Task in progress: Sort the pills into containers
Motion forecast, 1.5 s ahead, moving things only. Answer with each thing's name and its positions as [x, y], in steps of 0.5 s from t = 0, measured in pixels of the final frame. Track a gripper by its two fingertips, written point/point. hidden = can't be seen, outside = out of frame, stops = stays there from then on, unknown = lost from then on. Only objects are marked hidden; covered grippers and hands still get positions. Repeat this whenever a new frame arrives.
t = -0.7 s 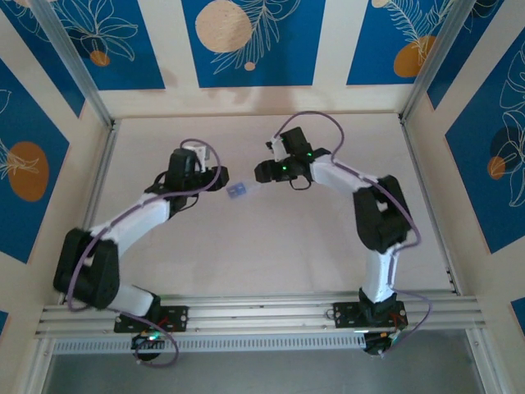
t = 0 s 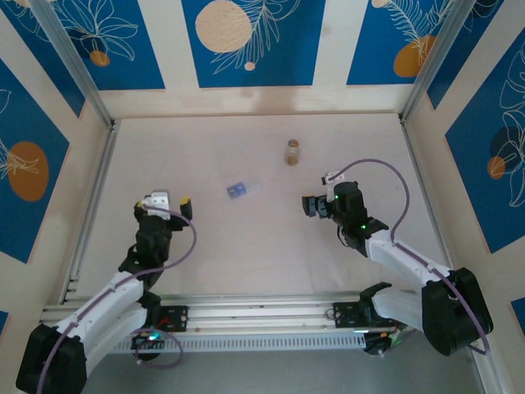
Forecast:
robot's left gripper: [151, 199]/[182, 197] [145, 204]/[175, 203] [150, 200]/[179, 200] [154, 185]/[182, 186]
robot's right gripper: [308, 196]/[336, 189] [334, 192]/[362, 193] [340, 183]/[368, 186] [332, 189]/[359, 188]

